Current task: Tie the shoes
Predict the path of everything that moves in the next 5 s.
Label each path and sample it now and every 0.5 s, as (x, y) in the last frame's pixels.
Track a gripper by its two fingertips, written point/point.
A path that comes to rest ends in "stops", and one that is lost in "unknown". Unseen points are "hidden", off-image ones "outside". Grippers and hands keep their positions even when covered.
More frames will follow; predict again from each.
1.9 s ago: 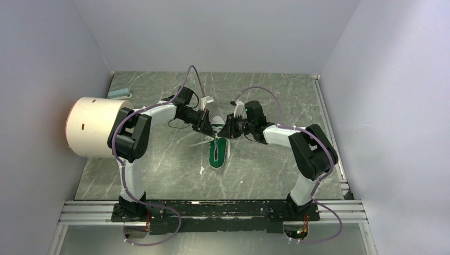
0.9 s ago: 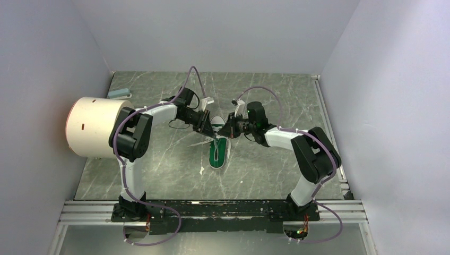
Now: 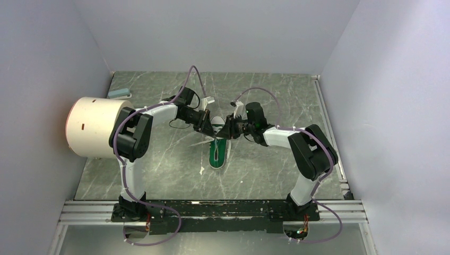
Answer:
robot's right gripper: (217, 135)/(219, 134) (218, 132)/(218, 132) (219, 133)/(219, 133) (218, 135)/(218, 135) (213, 135)/(214, 135) (214, 136)/(218, 134) (232, 126)/(237, 125) (223, 133)/(225, 131) (219, 136)/(220, 135) stops

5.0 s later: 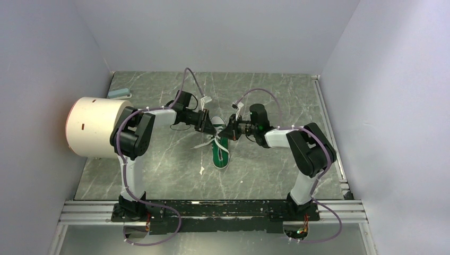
robot's left gripper: (217, 135)/(218, 135) (213, 136)/(214, 136) (211, 139)/(212, 139) (208, 147)/(208, 147) (206, 149)/(206, 149) (203, 152)/(203, 152) stops
robot's right gripper: (218, 135)/(218, 135) (220, 135)/(220, 135) (222, 133)/(222, 133) (226, 136)/(226, 135) (235, 134)/(235, 134) (242, 130)/(242, 130) (223, 130)/(229, 135) (220, 133)/(224, 137) (218, 131)/(221, 135) (225, 128)/(225, 128) (231, 136)/(231, 136)

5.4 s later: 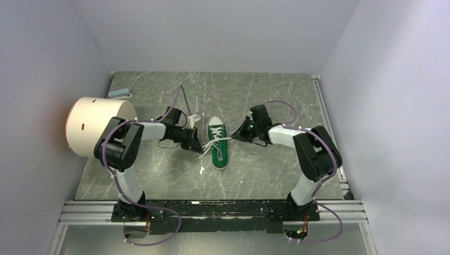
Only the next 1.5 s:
robot's left gripper: (203, 153)/(203, 153) (196, 148)/(200, 149) (186, 101)/(199, 102) (155, 64)/(174, 75)
robot's right gripper: (233, 136)/(233, 136) (235, 130)/(244, 134) (253, 106)/(273, 107) (294, 90)/(321, 92)

